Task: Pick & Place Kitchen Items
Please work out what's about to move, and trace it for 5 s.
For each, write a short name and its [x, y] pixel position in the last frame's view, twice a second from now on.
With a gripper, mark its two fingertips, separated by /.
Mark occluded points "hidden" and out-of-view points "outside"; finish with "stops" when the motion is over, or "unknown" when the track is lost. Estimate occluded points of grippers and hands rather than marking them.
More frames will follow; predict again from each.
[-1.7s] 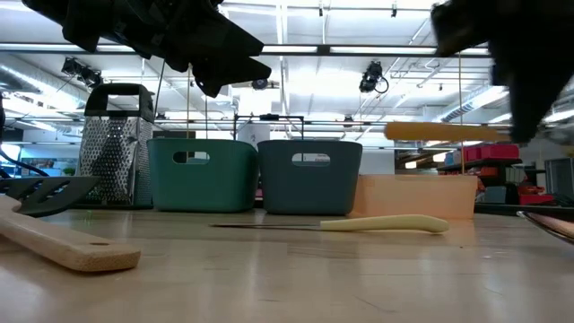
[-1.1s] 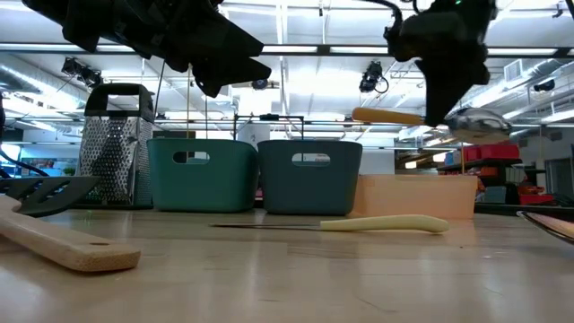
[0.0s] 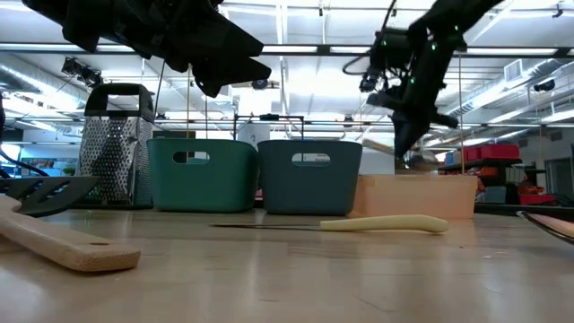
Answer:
wooden-handled metal scoop: [404, 155] [407, 173] [410, 187] hidden hidden hidden hidden hidden hidden hidden hidden
robot's right gripper: [398, 156]/[398, 156] [409, 183]/[409, 183] [410, 187]/[410, 187] [407, 186]/[411, 187] [400, 183]/[404, 185] [398, 179]/[402, 182] [395, 170]/[397, 171] [398, 133]/[399, 134] [434, 114]/[435, 116] [491, 82]/[492, 84] outside

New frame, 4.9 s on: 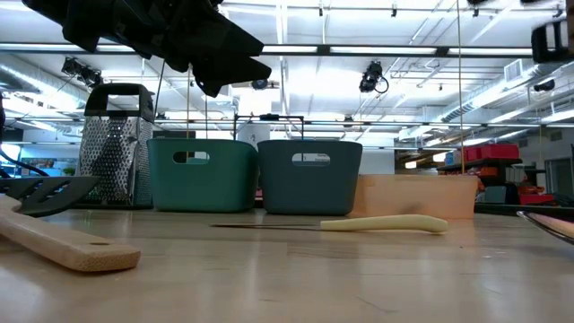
metal spoon: [556, 226] [556, 226] [556, 226] [556, 226] [556, 226] [556, 226] [556, 226] [556, 226] [556, 226] [558, 225] [553, 212]

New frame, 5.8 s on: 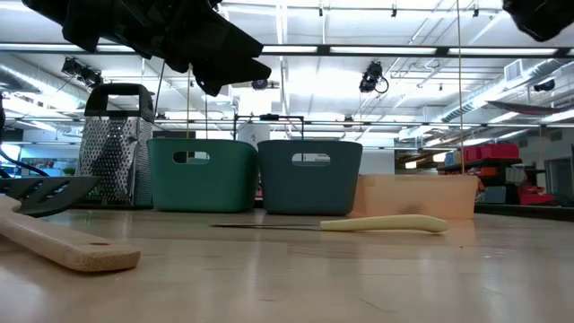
metal spoon: [554, 109] [514, 98] [457, 113] [430, 128] [409, 133] [400, 155] [411, 172] hidden hidden hidden hidden
robot's right gripper: outside [535, 102]/[536, 102] [465, 119]/[466, 120] [433, 133]/[434, 133] [411, 135]/[412, 135] [402, 159]/[403, 159] [416, 182]/[417, 182] [410, 181]/[413, 182] [403, 178]/[408, 180] [392, 173]/[397, 175] [386, 167]/[387, 168]

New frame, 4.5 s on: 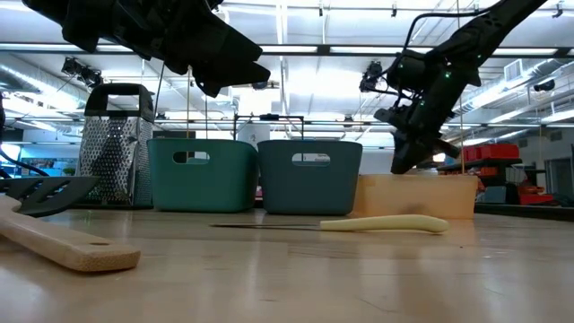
robot's right gripper: [393, 173]/[397, 175] [385, 168]/[386, 169] [411, 140]/[413, 142] [496, 121]/[498, 123] outside outside outside outside outside outside outside

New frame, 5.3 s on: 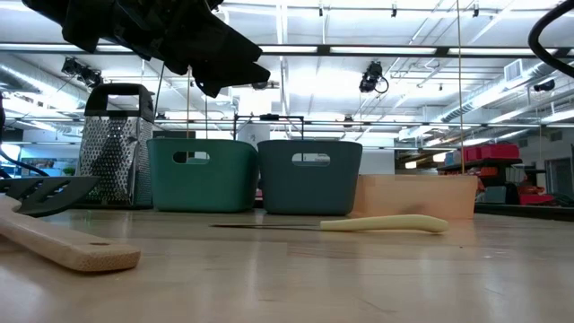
metal spoon: hidden [571, 223] [563, 221] [541, 168] [484, 131] [430, 114] [411, 123] [403, 144] [395, 166] hidden hidden
robot's right gripper: outside outside outside outside [468, 136]/[469, 136] [419, 105]/[419, 105] [409, 123]/[409, 123] [398, 154]/[398, 154] [393, 173]/[393, 173] [389, 183]/[393, 182] [388, 178]/[393, 178]

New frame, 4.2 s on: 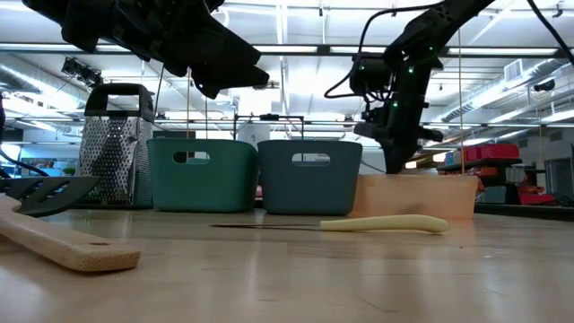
robot's right gripper: [391, 177]/[391, 177] [389, 182]/[394, 182] [385, 161]/[387, 161] [366, 113]/[367, 114] [367, 83]/[368, 85] [384, 102]/[384, 104] [394, 163]/[395, 164] [396, 174]/[397, 178] [398, 173]/[400, 178] [405, 193]/[407, 196] [407, 214]/[410, 216]

